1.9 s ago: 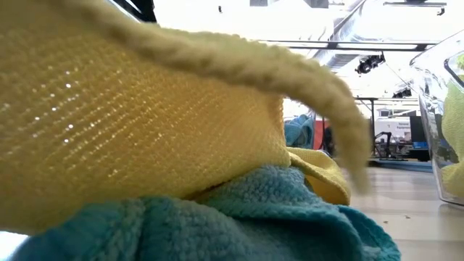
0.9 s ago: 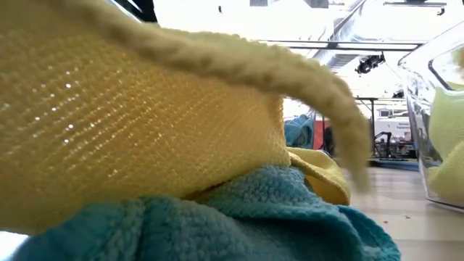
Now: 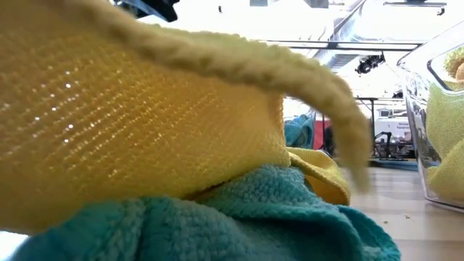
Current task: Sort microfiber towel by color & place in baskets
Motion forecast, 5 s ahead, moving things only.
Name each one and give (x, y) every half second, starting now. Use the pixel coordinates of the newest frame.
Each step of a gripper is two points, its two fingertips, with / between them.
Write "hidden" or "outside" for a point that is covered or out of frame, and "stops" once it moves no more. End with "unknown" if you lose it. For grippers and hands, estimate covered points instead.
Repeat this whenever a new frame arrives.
teal microfiber towel: hidden hidden hidden hidden hidden hidden (210, 11) (263, 42) (254, 104) (249, 117) (246, 107)
clear basket of teal towels: (233, 137) (233, 137) (233, 137) (233, 137) (233, 137) (233, 137) (233, 137) (233, 137) (235, 137) (243, 137) (245, 137)
robot's left gripper: (181, 14)/(182, 1) (89, 98)/(106, 89) outside outside outside (18, 1)/(18, 1) outside (259, 19)/(259, 19) (232, 104)/(232, 104) (250, 140)/(251, 140) (244, 107)/(249, 105)
robot's right gripper: outside (453, 5)/(446, 16) (439, 21)/(435, 28) (435, 24)/(431, 30) (436, 20)/(432, 27) (435, 20)/(431, 27) (415, 19)/(413, 25) (407, 12)/(405, 19) (398, 12)/(397, 19) stops

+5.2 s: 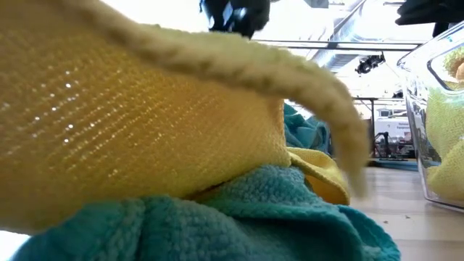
yellow microfiber towel: (160, 116) (160, 116) (160, 116) (160, 116) (160, 116) (160, 116) (160, 116) (157, 114) (168, 97) (237, 30) hidden
teal microfiber towel: (245, 106) (245, 106) (243, 120) (239, 110) stops
robot's left gripper: (243, 82)/(248, 79) (273, 88)/(278, 85) (266, 140)/(272, 140) (260, 100)/(265, 96) (226, 51)/(231, 44) (150, 41)/(149, 31) (60, 30)/(51, 15) (39, 29)/(25, 13) (34, 24)/(17, 7) (54, 22)/(41, 5) (82, 17)/outside
robot's right gripper: (398, 14)/(398, 20) (398, 13)/(397, 19) (398, 14)/(398, 21) (399, 15)/(399, 21) outside outside outside/(238, 8) (181, 140)/(208, 145) (195, 169)/(203, 169) outside outside

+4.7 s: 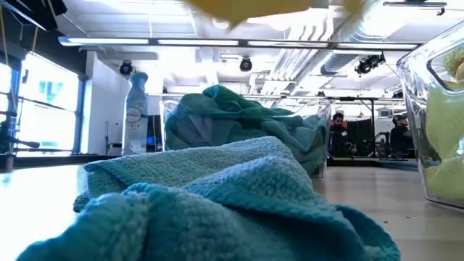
yellow microfiber towel: (265, 4) hidden hidden hidden hidden (459, 22) (459, 22) (458, 22) (459, 30) (451, 30) (450, 45)
robot's left gripper: (65, 24)/(54, 9) (100, 11)/outside outside outside outside outside outside (204, 9)/outside (214, 17)/outside stops

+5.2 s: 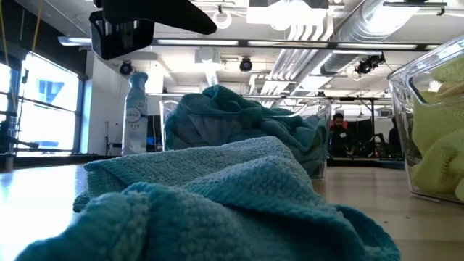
yellow microfiber towel: (458, 54) (460, 60) (453, 51) (440, 46) (439, 46) (445, 44) (448, 44) (455, 58) (454, 53) (453, 51) (450, 50)
clear basket of yellow towels: (434, 122) (432, 122) (434, 122) (436, 122) (437, 122) (439, 122) (439, 122) (444, 123) (450, 124) (451, 125) (446, 124)
robot's left gripper: (219, 22)/outside (228, 27)/outside (228, 27)/outside (226, 26)/outside (216, 24)/outside (221, 36)/(230, 6) (227, 45)/(235, 18) (215, 59)/(221, 32) (211, 61)/(216, 34) (217, 64)/(223, 40) (218, 64)/(224, 39)

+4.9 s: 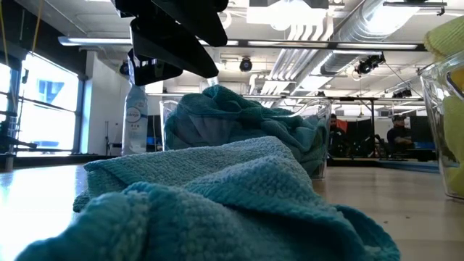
yellow microfiber towel: (453, 51) (439, 47) stops
teal microfiber towel: (216, 207) (216, 207) (216, 207) (216, 207) (216, 207) (230, 205) (219, 166) (223, 50) (237, 51) (247, 82) (254, 107)
clear basket of yellow towels: (451, 125) (428, 120) (433, 120) stops
robot's left gripper: (218, 64)/(224, 40) (217, 65)/(224, 40) (217, 64)/(224, 39) (216, 63)/(225, 36) (232, 88)/(240, 66) (236, 189)/(250, 185) (228, 150)/(228, 149) outside outside (263, 44)/(263, 44) (254, 138)/(254, 137)
robot's right gripper: outside outside outside outside outside outside outside outside (419, 36)/(422, 46) (368, 52)/(376, 61) (355, 59)/(363, 67)

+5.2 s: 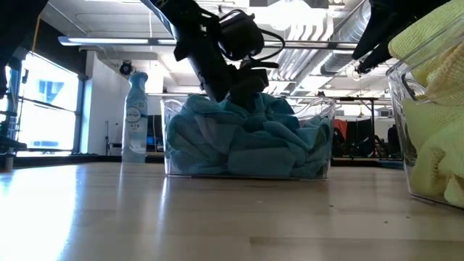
teal microfiber towel: (255, 112) (252, 100) (252, 97) (251, 104) (250, 112) (250, 115) (250, 117) (249, 116) (246, 111) (243, 107) (243, 107)
teal microfiber towel: (239, 120) (232, 114) (232, 114) (229, 117) (226, 120) (225, 122) (225, 122) (223, 121) (220, 118) stops
clear basket of teal towels: (248, 138) (241, 138) (241, 138) (238, 137) (235, 137) (234, 137) (234, 137) (233, 137) (231, 137) stops
robot's left gripper: (252, 149)/(253, 149) (251, 119)/(254, 116) (253, 61)/(256, 56) (260, 108)/(262, 105) (256, 146)/(259, 145) (257, 77)/(259, 71) (252, 90)/(254, 87) (245, 126)/(247, 124) (238, 87)/(239, 83) (212, 48)/(212, 47) (168, 39)/(168, 39)
robot's right gripper: (354, 60)/(362, 67) (354, 60)/(363, 67) (355, 60)/(363, 68) (355, 60)/(363, 68) (356, 61)/(364, 68) (358, 63)/(366, 69) (358, 63)/(366, 70) (359, 63)/(367, 70) (360, 64)/(368, 71) (377, 75)/(385, 81) (384, 78)/(391, 83)

